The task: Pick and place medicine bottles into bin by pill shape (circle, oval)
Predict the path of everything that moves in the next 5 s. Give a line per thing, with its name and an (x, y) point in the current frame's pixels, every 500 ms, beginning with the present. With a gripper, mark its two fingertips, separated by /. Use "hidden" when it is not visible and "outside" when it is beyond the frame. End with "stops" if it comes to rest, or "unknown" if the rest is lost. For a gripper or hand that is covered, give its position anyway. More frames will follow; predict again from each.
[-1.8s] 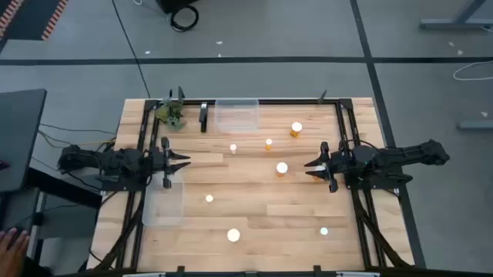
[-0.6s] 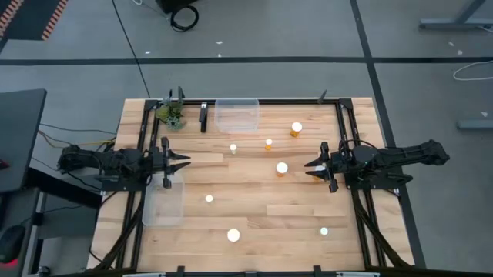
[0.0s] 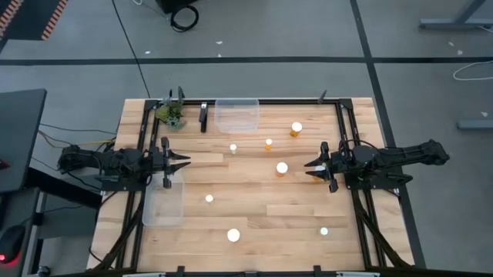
robot's right gripper: (305, 172)/(304, 165) (305, 170)/(304, 164) (307, 161)/(307, 154) (303, 152)/(304, 146) (293, 150)/(295, 147) (281, 149)/(283, 145) (272, 150)/(274, 142) (269, 148)/(271, 137) (268, 148)/(270, 138) (266, 150)/(268, 140) (267, 148)/(268, 142)

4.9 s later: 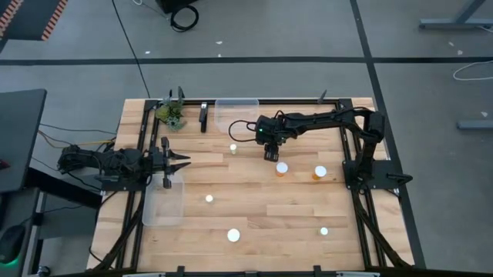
robot's right gripper: (267, 149)/(268, 142) (266, 146)/(268, 141) (254, 135)/(255, 130) (246, 123)/(247, 117) (243, 112)/(244, 105) (240, 101)/(241, 95) (238, 103)/(240, 97) (240, 114)/(242, 109) (247, 115)/(249, 111) (250, 117)/(252, 112) (250, 117)/(252, 112)

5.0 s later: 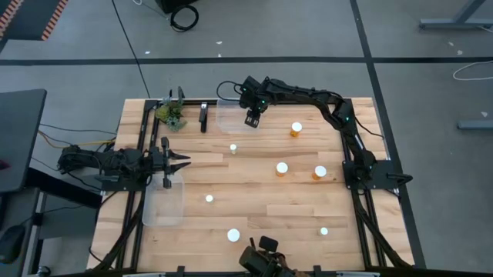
robot's right gripper: (250, 117)/(252, 112) (247, 115)/(250, 107) (235, 127)/(237, 118) (227, 145)/(227, 136) (228, 153)/(227, 144) (231, 154)/(230, 144) (232, 152)/(231, 145) (232, 151)/(232, 144) (231, 141)/(230, 135) (234, 128)/(234, 122) (235, 120)/(236, 114)

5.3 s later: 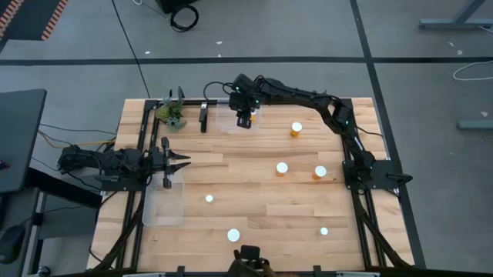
robot's right gripper: (237, 117)/(238, 111) (241, 123)/(242, 118) (243, 125)/(244, 120) (242, 124)/(243, 117) (240, 123)/(241, 115) (233, 139)/(233, 131) (224, 162)/(222, 154) (225, 189)/(222, 179) (225, 206)/(223, 196) (231, 203)/(230, 192) (230, 191)/(228, 181)

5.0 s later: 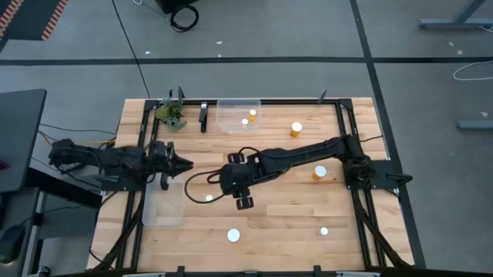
robot's left gripper: (194, 164)/(194, 168) (204, 176)/(203, 183) (213, 190)/(212, 198) (220, 206)/(218, 215) (225, 212)/(222, 228) (228, 226)/(223, 242) (236, 228)/(231, 243) (239, 228)/(234, 244) (240, 230)/(235, 245) (239, 231)/(235, 243) (235, 229)/(231, 241)
robot's right gripper: (230, 191)/(228, 181) (240, 185)/(239, 175) (260, 169)/(260, 158) (272, 151)/(274, 140) (275, 150)/(277, 139) (275, 152)/(277, 141) (275, 157)/(277, 146) stops

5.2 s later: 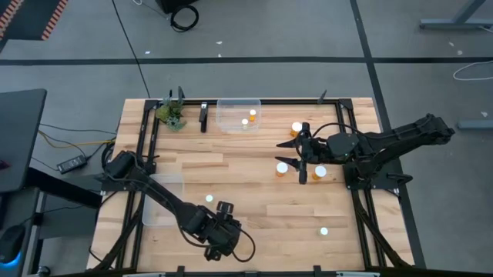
robot's left gripper: (231, 226)/(228, 238) (216, 220)/(214, 232) (204, 210)/(202, 222) (186, 190)/(186, 202) (173, 179)/(176, 190) (170, 182)/(175, 192) (171, 179)/(178, 187) (171, 181)/(179, 188) (173, 183)/(180, 192) (170, 179)/(178, 190) (181, 174)/(185, 188)
robot's right gripper: (275, 158)/(276, 146) (275, 158)/(276, 146) (273, 161)/(274, 150) (273, 161)/(273, 150) (272, 157)/(273, 146) (272, 156)/(273, 144) (270, 138)/(273, 126) (270, 123)/(274, 112) (270, 121)/(274, 109) (270, 121)/(274, 110) (266, 129)/(268, 119)

